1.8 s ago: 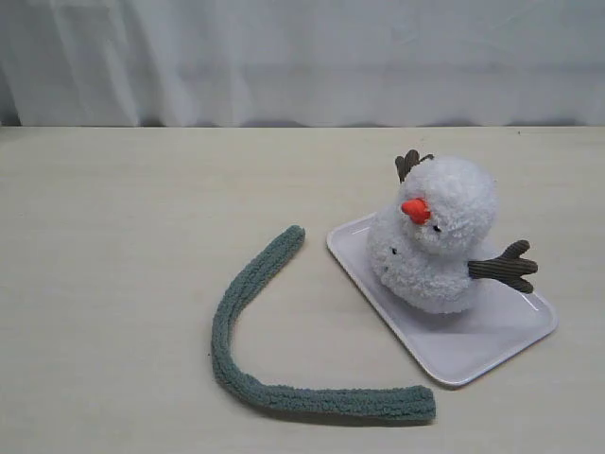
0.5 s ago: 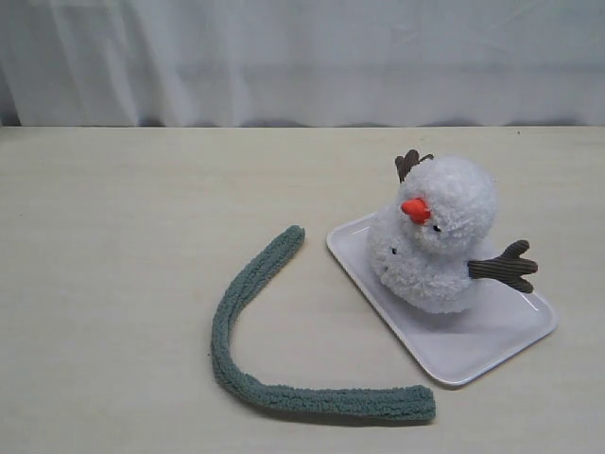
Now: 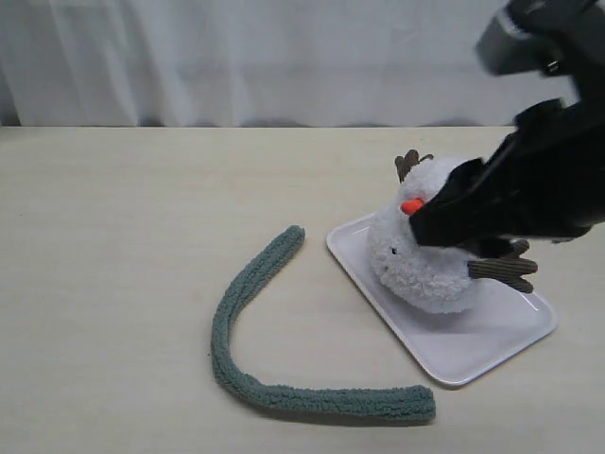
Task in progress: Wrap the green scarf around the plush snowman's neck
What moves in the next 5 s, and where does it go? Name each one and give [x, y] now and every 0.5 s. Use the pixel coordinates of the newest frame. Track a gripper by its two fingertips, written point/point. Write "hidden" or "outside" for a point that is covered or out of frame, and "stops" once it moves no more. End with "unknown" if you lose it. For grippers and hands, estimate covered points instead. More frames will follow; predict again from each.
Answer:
green scarf: [291, 344] [291, 344] [291, 344] [291, 344] [298, 343] [311, 327] [319, 284] [404, 239] [426, 225] [436, 214] [448, 217]
robot's right gripper: [415, 230]/[467, 210] [255, 363]/[304, 329] [212, 368]/[259, 336] [208, 379]/[254, 349] [219, 374]/[242, 357] [228, 334]/[232, 331] [310, 205]/[314, 201] [418, 148]/[422, 144] [359, 131]/[363, 128] [449, 137]/[453, 133] [475, 139]/[479, 136]

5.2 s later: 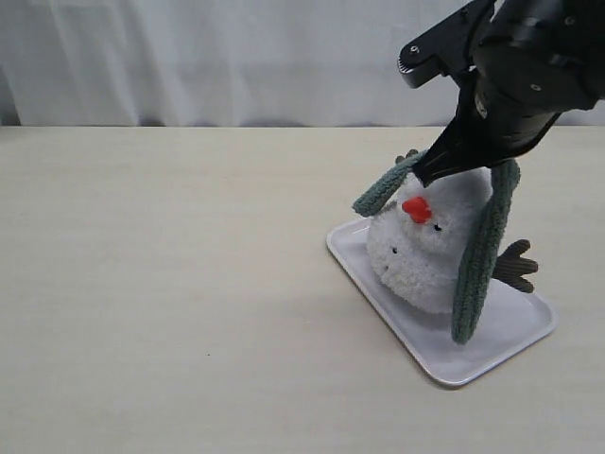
green scarf: [453, 223] [455, 229] [462, 229] [465, 228] [463, 227] [463, 227] [463, 227] [463, 227] [463, 227] [466, 229] [458, 232]
robot's right gripper: [483, 152]/[491, 147] [469, 165]/[504, 146] [469, 179]/[515, 159] [476, 185]/[542, 158] [450, 156]/[519, 131] [423, 194]/[486, 167] [440, 195]/[503, 168] [440, 196]/[505, 169] [411, 204]/[499, 175] [413, 205]/[499, 178] [399, 232]/[476, 203]

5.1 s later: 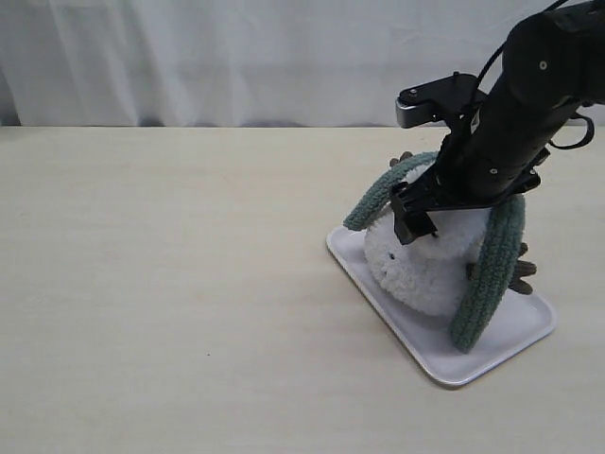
green scarf: [456, 233] [448, 235] [420, 242] [414, 243] [414, 242] [415, 241] [416, 240] [416, 240] [415, 240] [411, 241] [407, 242]
white plush snowman: [437, 239] [431, 241] [399, 243] [391, 243] [389, 242] stops
white rectangular tray: [441, 293] [441, 293] [405, 299] [397, 300] stops
robot's right gripper: [400, 236]/[476, 206] [411, 248]/[457, 228] [373, 245]/[422, 238] [370, 237]/[422, 239] [371, 237]/[423, 240] [359, 228]/[434, 229] [350, 182]/[435, 186] [509, 131]/[528, 128] [478, 180]/[515, 181] [446, 199]/[479, 201] [431, 213]/[451, 215]

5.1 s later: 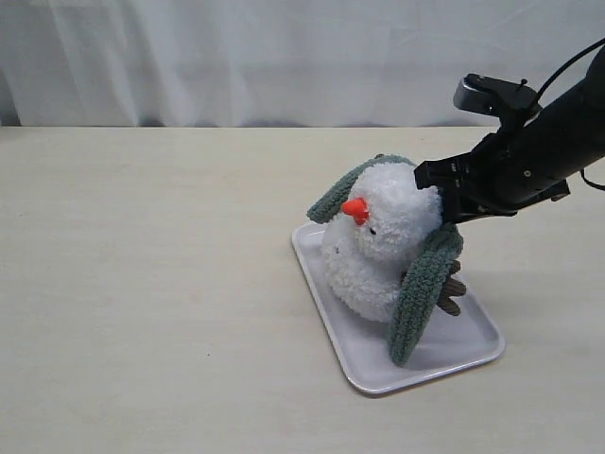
robot's right gripper: [435, 215]/[448, 216] [440, 215]/[445, 216] [455, 198]/[482, 198] [465, 250]/[468, 249] [445, 251]/[449, 251] [440, 254]/[444, 254] [408, 258]/[411, 258] [374, 260]/[393, 253] [285, 190]/[314, 156] [284, 208]/[298, 169] [299, 220]/[309, 182]

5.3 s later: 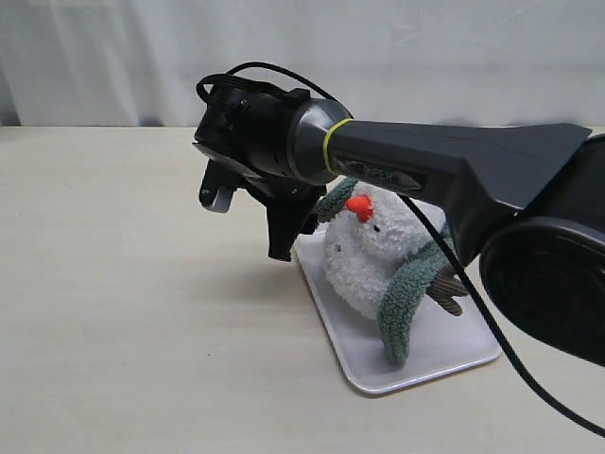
green scarf: [403, 245] [403, 245] [403, 245] [397, 253] [392, 261] [387, 268] stops
robot's right gripper: [310, 226]/[319, 188] [321, 237]/[328, 199] [324, 221]/[325, 217] [301, 214]/[302, 211] [279, 258]/[281, 254] [295, 283]/[296, 280] [255, 267]/[275, 232] [268, 194]/[305, 159] [400, 345]/[445, 319] [378, 373]/[419, 351] [381, 361]/[421, 340]

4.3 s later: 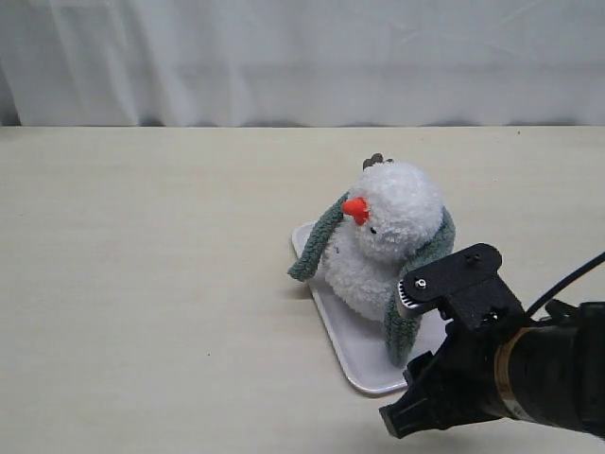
green scarf: [386, 268] [386, 268] [381, 267] [374, 263] [367, 257] [372, 270] stops
robot's right gripper: [407, 381]/[450, 358] [385, 367]/[425, 346] [383, 359]/[402, 350] [327, 334]/[331, 332] [329, 327]/[338, 323] [264, 329]/[295, 312] [314, 194]/[341, 183] [516, 159]/[521, 158] [447, 211]/[450, 211] [442, 212]/[445, 212] [437, 215]/[440, 215]

